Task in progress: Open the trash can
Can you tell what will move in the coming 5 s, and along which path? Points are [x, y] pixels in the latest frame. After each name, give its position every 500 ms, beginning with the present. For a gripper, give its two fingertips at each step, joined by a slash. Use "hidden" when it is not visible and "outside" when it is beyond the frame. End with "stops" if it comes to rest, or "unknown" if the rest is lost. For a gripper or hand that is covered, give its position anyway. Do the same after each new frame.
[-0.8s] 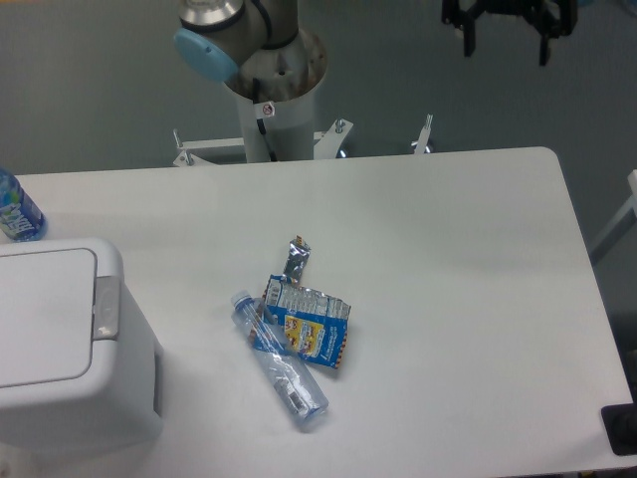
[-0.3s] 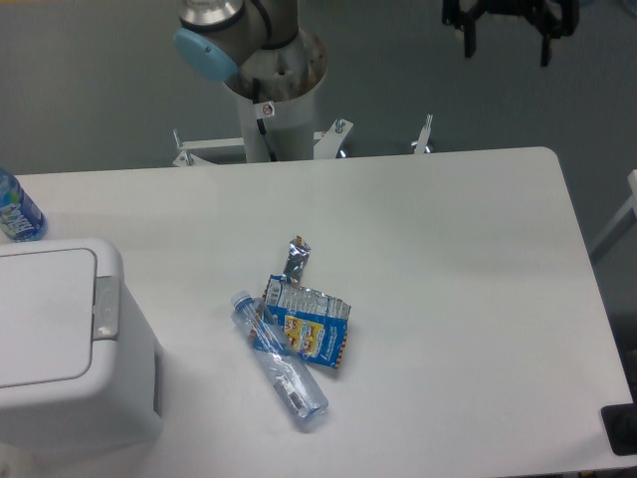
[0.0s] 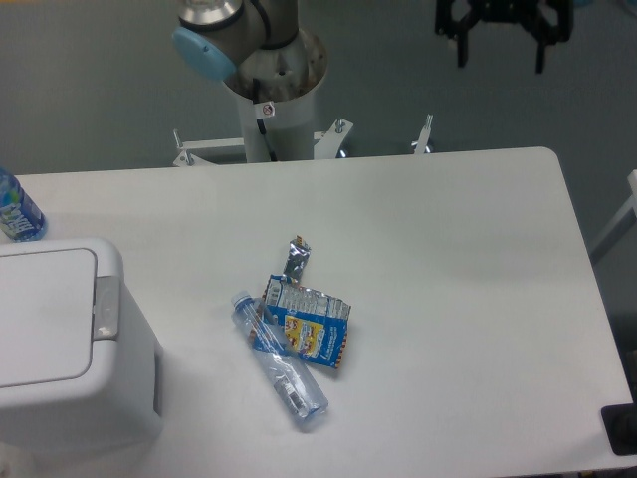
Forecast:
gripper: [537, 60]/[464, 56] [497, 106]/[422, 106] [411, 173]/[333, 179] [321, 275]/[240, 290] [237, 299]/[155, 312] [206, 305]/[123, 317] [203, 309]/[121, 321] [193, 312]/[112, 323] [193, 314]/[113, 325] [193, 314]/[113, 325] [252, 296]/[169, 309]

